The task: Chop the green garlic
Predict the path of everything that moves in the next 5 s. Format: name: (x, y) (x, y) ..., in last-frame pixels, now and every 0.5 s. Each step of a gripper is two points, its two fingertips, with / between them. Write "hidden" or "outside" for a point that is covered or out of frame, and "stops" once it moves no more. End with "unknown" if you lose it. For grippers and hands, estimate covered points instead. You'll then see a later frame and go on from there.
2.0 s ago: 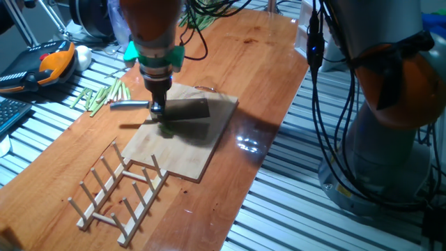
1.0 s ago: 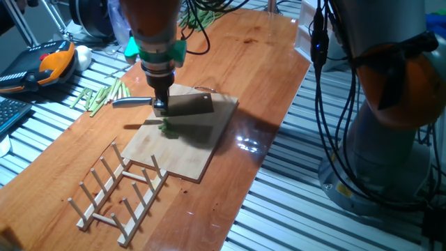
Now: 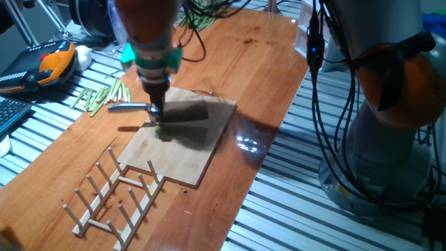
steel cleaver: (166, 111) (162, 101) (162, 106) (163, 106) (163, 105) (155, 105) (146, 107) (139, 119) (132, 126) (124, 133) (117, 139)
gripper: (158, 119)/(158, 119) (154, 110)/(154, 110) (153, 116)/(153, 115) (153, 113)/(154, 113) (153, 114)/(153, 114) (145, 114)/(146, 113) (135, 114)/(135, 114) (125, 127)/(126, 127) (126, 128)/(126, 128) (125, 128)/(126, 128) (108, 139)/(109, 139)

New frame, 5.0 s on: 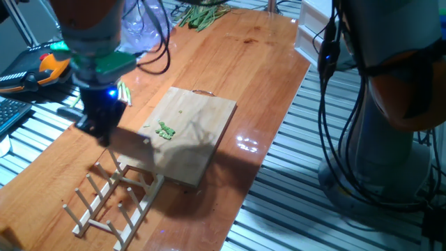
steel cleaver: (117, 139) (113, 148) (121, 153) (124, 158) (127, 162) (129, 167) (129, 170) (128, 172) stops
gripper: (108, 139)/(109, 139) (99, 148)/(99, 148) (109, 154)/(109, 154) (113, 158)/(114, 157) (118, 163)/(118, 163) (120, 168)/(121, 167) (120, 170)/(120, 170) (119, 172)/(119, 172) (118, 173)/(120, 171) (115, 172)/(122, 164) (114, 162)/(122, 153)

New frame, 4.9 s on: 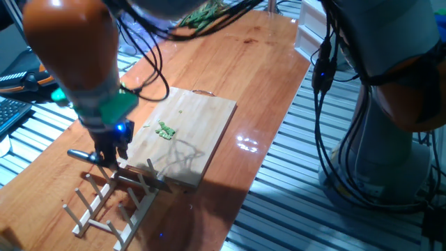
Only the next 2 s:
gripper: (115, 165)/(122, 157) (114, 144)/(116, 141) (119, 129)/(119, 129) (117, 131)/(117, 131) (116, 137)/(116, 137)

